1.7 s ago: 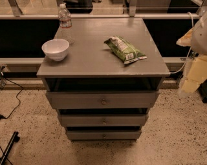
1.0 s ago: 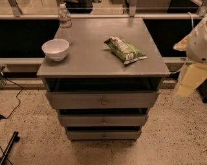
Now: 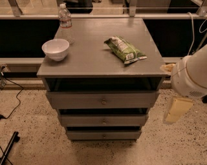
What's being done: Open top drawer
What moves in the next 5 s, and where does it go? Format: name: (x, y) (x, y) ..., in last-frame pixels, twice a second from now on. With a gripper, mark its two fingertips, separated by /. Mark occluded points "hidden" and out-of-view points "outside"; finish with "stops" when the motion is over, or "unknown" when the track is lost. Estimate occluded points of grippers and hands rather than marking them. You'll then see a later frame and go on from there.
robot gripper with yellow fingers: (160, 68)/(166, 123) (159, 69)/(166, 124) (153, 72)/(160, 125) (145, 75)/(153, 126) (142, 79)/(148, 129) (140, 84)/(145, 131) (136, 86)/(140, 131) (129, 87)/(134, 129) (123, 87)/(129, 126) (122, 86)/(130, 123) (123, 87)/(129, 118)

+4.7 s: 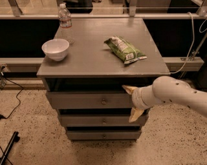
gray top drawer: (103, 94) (103, 94) (103, 94) (103, 95) (103, 97) (103, 98) (103, 99) (103, 99) (103, 99) (103, 100) (103, 103)
robot gripper with yellow fingers: (122, 86)/(130, 121) (123, 87)/(128, 116) (125, 88)/(127, 111) (126, 90)/(126, 107) (126, 94)/(127, 108) (127, 97)/(128, 111) (126, 97)/(130, 121) (125, 92)/(132, 125) (124, 96)/(131, 126) (125, 99)/(130, 122) (126, 106)/(130, 124)

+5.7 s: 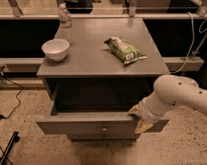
gray top drawer: (103, 107) (103, 107) (103, 107) (103, 107) (103, 107) (103, 107) (103, 107) (103, 107) (103, 108) (103, 109) (103, 112)
robot gripper with yellow fingers: (129, 112)/(136, 133) (127, 109)/(142, 142) (126, 104)/(144, 144) (121, 99)/(139, 134) (120, 101)/(129, 118) (121, 102)/(123, 107) (125, 102)/(126, 105) (128, 106)/(130, 109) (131, 111)/(133, 113) (134, 115)/(137, 117) (137, 123)/(140, 125)

